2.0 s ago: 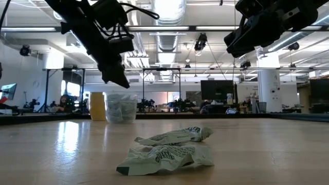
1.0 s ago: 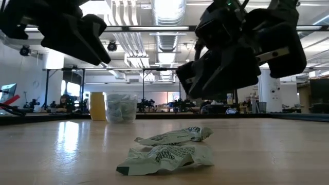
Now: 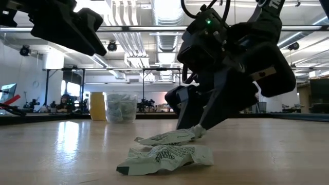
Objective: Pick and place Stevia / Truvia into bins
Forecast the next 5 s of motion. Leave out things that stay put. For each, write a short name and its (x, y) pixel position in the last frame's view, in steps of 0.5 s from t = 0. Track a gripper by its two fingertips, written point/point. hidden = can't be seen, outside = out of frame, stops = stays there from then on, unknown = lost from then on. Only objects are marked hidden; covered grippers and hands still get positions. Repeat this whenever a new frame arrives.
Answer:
crumpled green sweetener packet: (192, 133) (191, 135) (187, 133) (183, 132) (179, 109) (151, 77) (132, 59) (129, 72) (127, 85) (126, 96) (125, 97)
robot's left gripper: (105, 53)/(96, 53) (104, 53)/(95, 53) (104, 54)/(95, 53) (104, 54)/(95, 53) (104, 54)/(95, 54) (75, 69)/(67, 67) (71, 70)/(62, 69) (72, 70)/(62, 69) (71, 70)/(62, 69) (72, 70)/(62, 69) (78, 69)/(68, 69)
robot's right gripper: (202, 127)/(181, 132) (198, 120)/(178, 128) (199, 133)/(178, 135) (188, 139)/(178, 138) (187, 114)/(185, 114) (143, 80)/(143, 80) (130, 52)/(130, 52) (125, 73)/(126, 73) (125, 86)/(125, 86) (125, 87)/(127, 88) (151, 69)/(149, 71)

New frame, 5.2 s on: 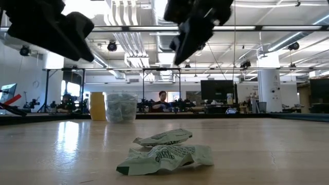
green sweetener packet: (163, 138) (163, 138) (163, 138) (163, 138) (161, 141) (156, 137) (150, 114) (131, 71) (124, 70) (124, 88) (122, 95)
robot's left gripper: (90, 61)/(79, 60) (122, 66)/(110, 69) (138, 92)/(121, 95) (162, 105)/(150, 109) (172, 135)/(161, 142) (164, 146)/(158, 150) (161, 121)/(160, 122) (132, 66)/(132, 67) (123, 74)/(123, 74) (128, 85)/(128, 85) (125, 91)/(125, 92)
robot's right gripper: (179, 60)/(174, 65) (264, 43)/(251, 52) outside/(317, 55) outside outside outside outside outside outside stops

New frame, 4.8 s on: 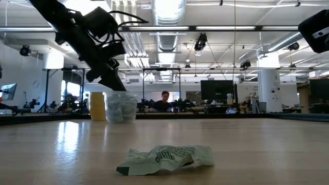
robot's left gripper: (124, 92)/(124, 92) (125, 91)/(125, 92) (124, 83)/(123, 85) (115, 71)/(113, 70) (110, 63)/(104, 60) (110, 65)/(103, 62) (110, 69)/(103, 67) (110, 73)/(103, 71) stops

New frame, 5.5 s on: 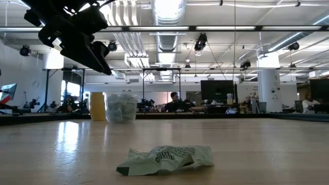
green sweetener packet: hidden hidden hidden (215, 59) (164, 60) (146, 68) (128, 76) (119, 87) (119, 89) stops
robot's left gripper: (109, 74)/(103, 71) (110, 74)/(103, 71) (110, 74)/(104, 72) (112, 68)/(109, 67) (96, 58)/(91, 56) (88, 56)/(83, 55) (87, 57)/(82, 56) stops
robot's right gripper: outside outside (300, 84)/(300, 84) (202, 58)/(202, 57) (151, 54)/(151, 54) (138, 49)/(138, 49) (116, 74)/(116, 74) (115, 85)/(115, 85) (114, 89)/(114, 89) (110, 85)/(113, 86) (111, 83)/(115, 84)

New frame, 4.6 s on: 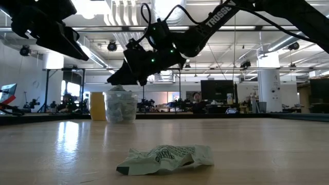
green sweetener packet: (118, 90) (118, 91) (119, 95) (119, 97) stops
robot's left gripper: (87, 58)/(82, 57) (87, 59)/(82, 57) (87, 59)/(81, 57) (86, 59)/(81, 58) (87, 59)/(81, 57) (87, 59)/(81, 57) (86, 59)/(81, 58) (86, 60)/(80, 59) (85, 62)/(79, 61) (88, 61)/(82, 58) (106, 37)/(86, 28)
robot's right gripper: (108, 81)/(111, 83) (112, 83)/(115, 84) (119, 92)/(120, 92) (117, 83)/(117, 83) (116, 92)/(117, 92) (117, 95)/(118, 95) (116, 90)/(116, 90) (131, 78)/(131, 78) (182, 47)/(182, 47) (311, 37)/(310, 38) outside

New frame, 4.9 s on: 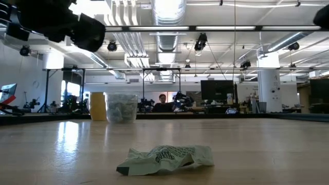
green sweetener packet: (166, 160) (166, 160) (166, 160) (174, 163) (182, 165) (196, 159) (185, 153) (165, 102) (132, 67) (124, 76) (122, 89)
robot's left gripper: (100, 32)/(81, 23) (118, 70)/(84, 62) (137, 118)/(91, 118) (158, 129)/(118, 134) (172, 162)/(131, 174) (158, 168)/(156, 169) (156, 161)/(156, 161) (149, 109)/(149, 109) (118, 65)/(118, 65) (115, 72)/(115, 72) (115, 83)/(116, 84)

